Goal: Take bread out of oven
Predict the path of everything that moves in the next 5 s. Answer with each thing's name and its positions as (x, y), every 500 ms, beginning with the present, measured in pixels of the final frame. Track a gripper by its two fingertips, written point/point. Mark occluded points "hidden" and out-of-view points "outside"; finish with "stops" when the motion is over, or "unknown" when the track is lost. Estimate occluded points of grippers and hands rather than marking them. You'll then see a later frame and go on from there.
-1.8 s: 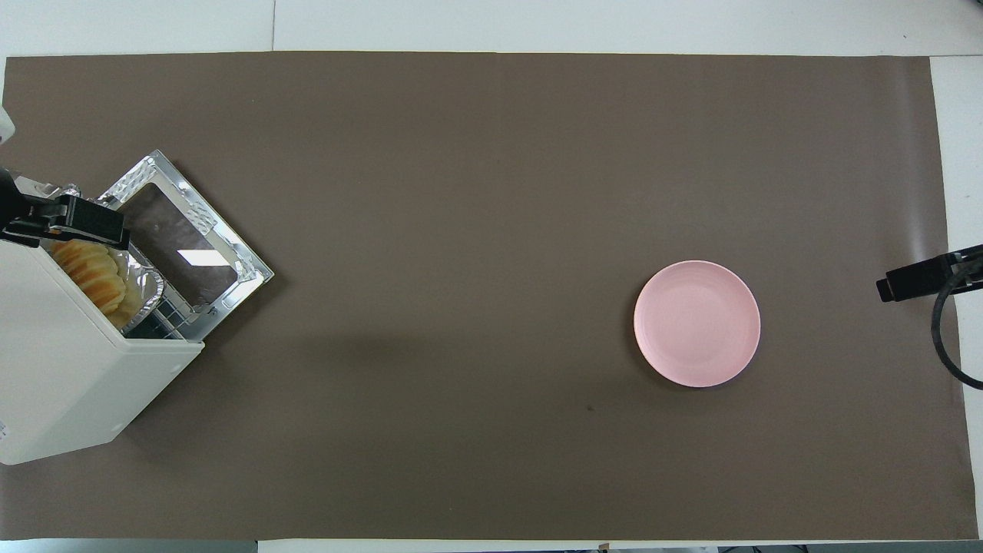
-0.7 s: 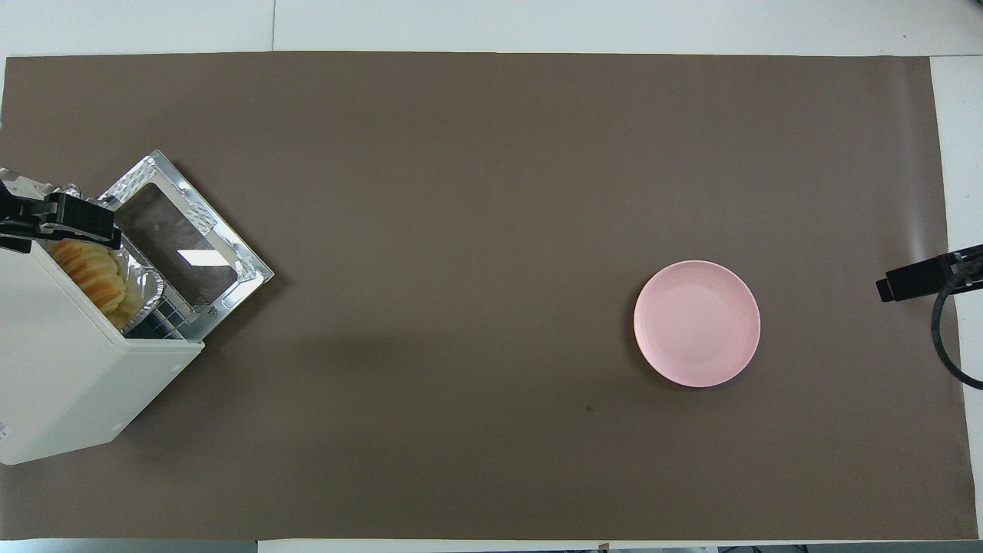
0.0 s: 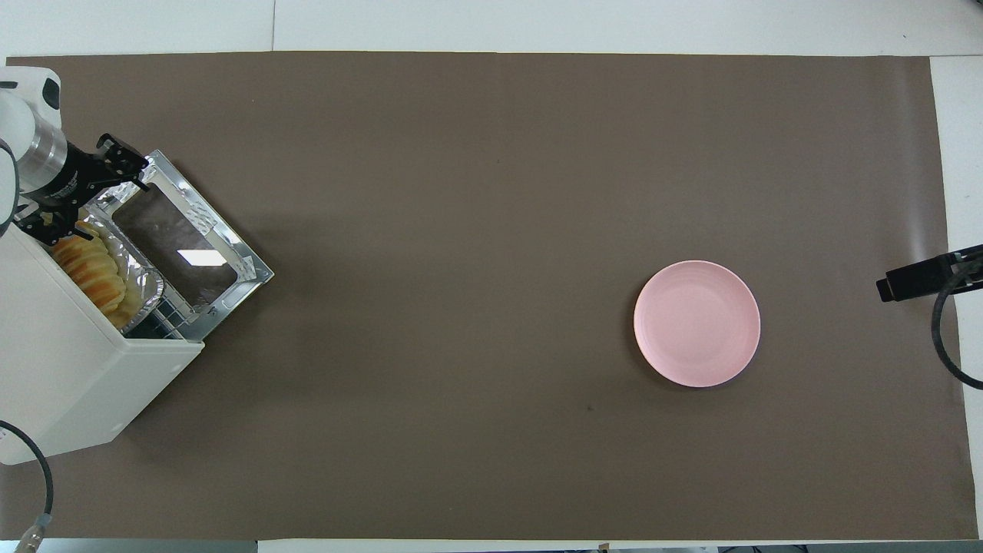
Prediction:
foil tray: (89, 261) (93, 261) (177, 254) (260, 248) (351, 249) (421, 253) (456, 254) (473, 258) stops
golden ridged bread: (88, 270) (92, 270) (176, 258) (260, 246) (304, 240) hidden (449, 253) (465, 257) stops
robot's left gripper: (135, 184)/(82, 229) (152, 206)/(108, 251) (140, 246)/(133, 253) (198, 202)/(197, 202) (392, 230)/(391, 230) (473, 258)/(472, 258) (496, 260)/(494, 261) (529, 262)/(495, 265) (451, 192)/(391, 210) (223, 222)/(149, 236) (137, 299)/(52, 308)
robot's right gripper: (972, 273)/(888, 290) (973, 273)/(889, 290) (973, 273)/(889, 290) (974, 274)/(890, 289) (979, 274)/(894, 289) (981, 274)/(898, 289) outside/(907, 289) outside/(907, 289) (935, 270)/(851, 285) (744, 251)/(670, 257) (572, 260)/(511, 258)

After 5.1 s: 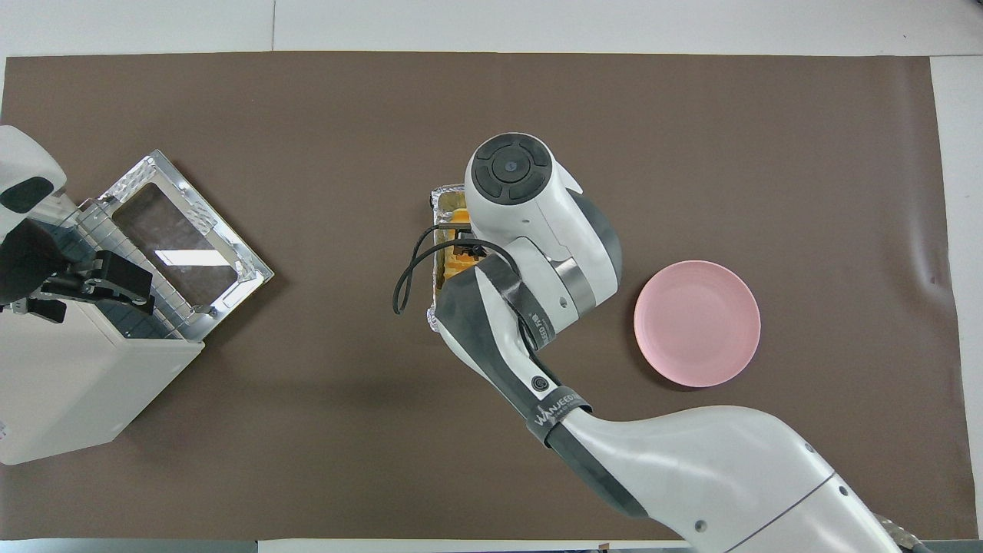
foil tray: (473, 258) (473, 258) (473, 258) (484, 246) (572, 205) (662, 168) (686, 160) stops
golden ridged bread: (465, 257) (465, 257) (465, 257) (479, 244) (563, 204) (646, 166) (671, 158) (665, 156) (664, 155) (664, 156) (675, 160)
robot's left gripper: (142, 302)/(58, 310) (147, 293)/(65, 296) (148, 295)/(67, 294) (147, 293)/(66, 293) (147, 290)/(66, 290) (148, 267)/(67, 266) (151, 266)/(70, 264) stops
robot's right gripper: (539, 255)/(482, 252) (543, 237)/(490, 232) (528, 241)/(506, 239) (526, 230)/(525, 230) (623, 167)/(622, 167) (698, 148)/(697, 148) (705, 137)/(704, 137) (724, 136)/(682, 141) (704, 140)/(659, 148) (692, 146)/(653, 153) (680, 150)/(673, 152)

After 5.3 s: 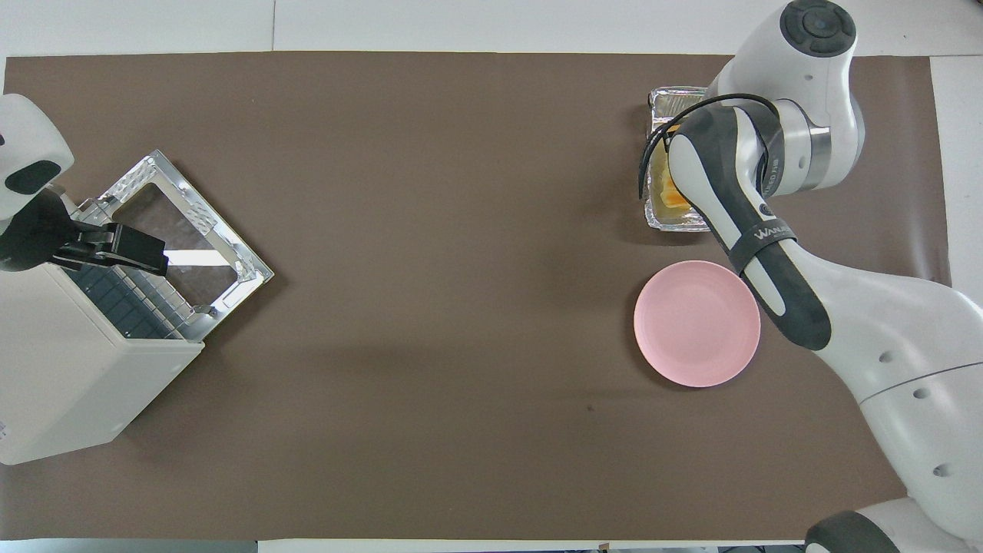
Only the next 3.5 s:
golden ridged bread: (683, 163) (710, 200) (721, 256) (709, 309) (680, 312) stops
robot's right gripper: (692, 157)/(688, 158) (727, 186)/(722, 187) (734, 281)/(729, 281) (697, 306)/(692, 307) (691, 305)/(679, 307) (754, 276)/(695, 286) (885, 252)/(806, 271) (943, 258)/(854, 279)

